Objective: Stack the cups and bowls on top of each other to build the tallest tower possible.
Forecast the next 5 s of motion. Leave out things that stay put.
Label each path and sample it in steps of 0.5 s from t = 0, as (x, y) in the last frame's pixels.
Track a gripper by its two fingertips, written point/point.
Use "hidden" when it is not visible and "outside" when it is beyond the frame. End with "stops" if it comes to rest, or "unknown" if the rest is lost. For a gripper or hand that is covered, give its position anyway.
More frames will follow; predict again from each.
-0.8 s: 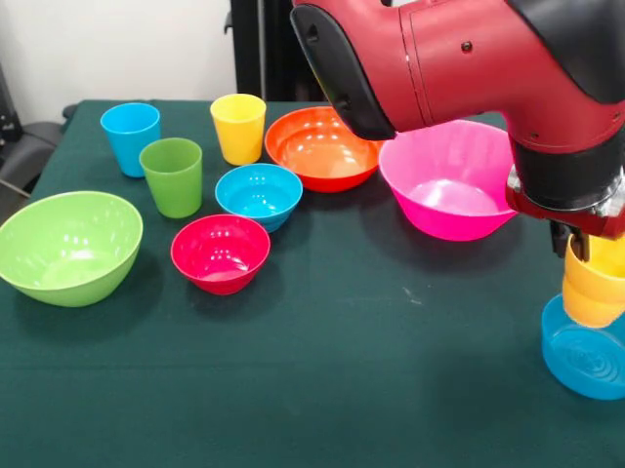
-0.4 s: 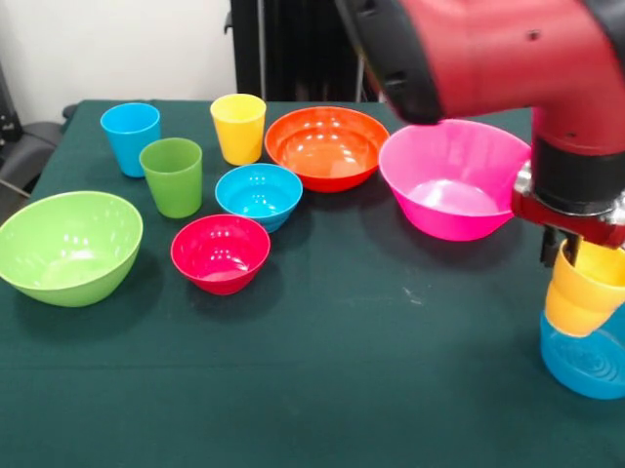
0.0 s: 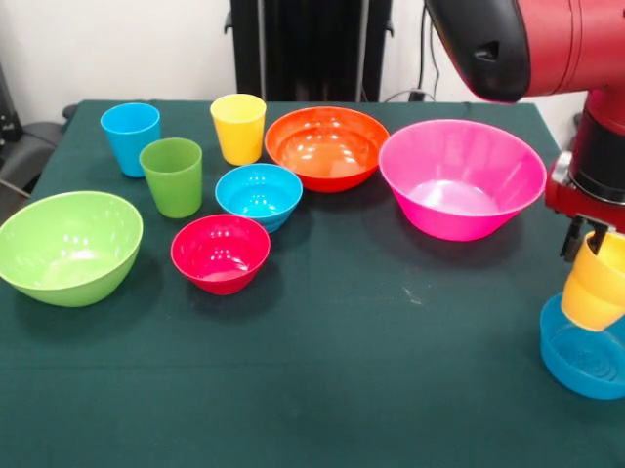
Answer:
yellow ribbed cup: (601, 282) (588, 299) (580, 315) (588, 325) (573, 333) (535, 348) (491, 359) (455, 368) (449, 373) (454, 371) (476, 370)
translucent blue bowl: (599, 344) (590, 341) (583, 338) (583, 338) (573, 347) (539, 363) (497, 375) (465, 381) stops
gripper: (579, 267)/(579, 267) (555, 273)/(555, 273) (547, 299)/(547, 299) (561, 311)/(561, 311) (543, 317)/(543, 317) (501, 334)/(501, 334) (462, 342)/(462, 342) (416, 352)/(416, 352) (416, 356)/(416, 356) (422, 352)/(422, 352) (447, 350)/(447, 350)

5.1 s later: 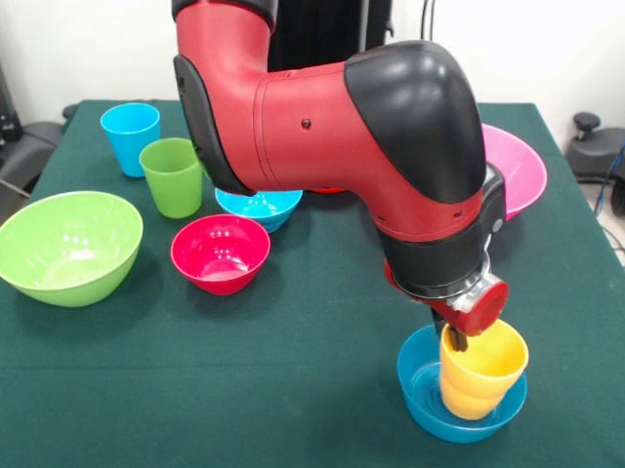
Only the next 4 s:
gripper: (454, 349)/(454, 349) (462, 348)/(462, 348) (463, 345)/(463, 345) (482, 354)/(447, 333) (482, 354)/(446, 333) (472, 349)/(437, 328) (475, 336)/(437, 314) (466, 323)/(426, 300) (449, 250)/(410, 228)

